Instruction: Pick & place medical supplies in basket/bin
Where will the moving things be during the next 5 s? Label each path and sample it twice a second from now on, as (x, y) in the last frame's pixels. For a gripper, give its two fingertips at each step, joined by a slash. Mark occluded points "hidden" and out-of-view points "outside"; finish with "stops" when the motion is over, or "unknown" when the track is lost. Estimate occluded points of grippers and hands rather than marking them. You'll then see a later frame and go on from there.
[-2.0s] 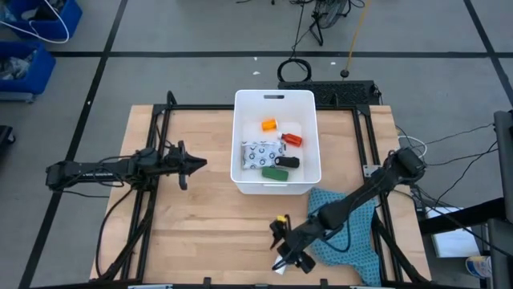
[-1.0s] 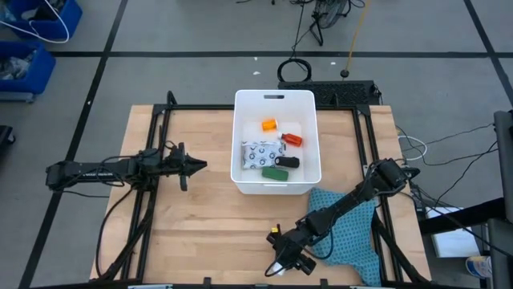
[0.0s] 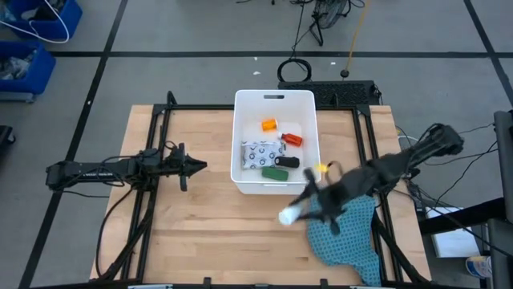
white pill bottle: (290, 214) (307, 190) (323, 166) (340, 141) (333, 125) (303, 104) (281, 104) (281, 124) (281, 132) (283, 129) (284, 127)
robot's right gripper: (297, 218)/(292, 208) (320, 174)/(318, 163) (346, 144)/(349, 133) (343, 145)/(346, 136) (337, 134)/(341, 125) (302, 101)/(305, 91) (282, 109)/(281, 100) (281, 128)/(279, 122) (283, 134)/(281, 125) (285, 126)/(282, 115) (294, 116)/(294, 114)

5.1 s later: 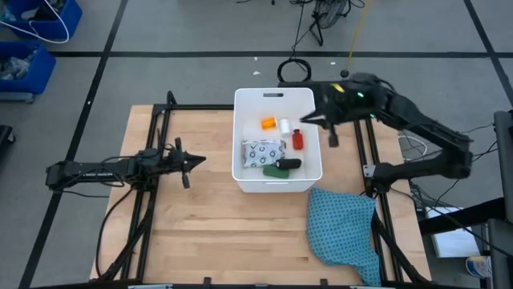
robot's right gripper: (303, 119)/(303, 118) (328, 150)/(328, 150) (330, 156)/(330, 156) (329, 157)/(329, 157) (328, 157)/(328, 157) (330, 165)/(330, 165) (324, 168)/(324, 168) stops

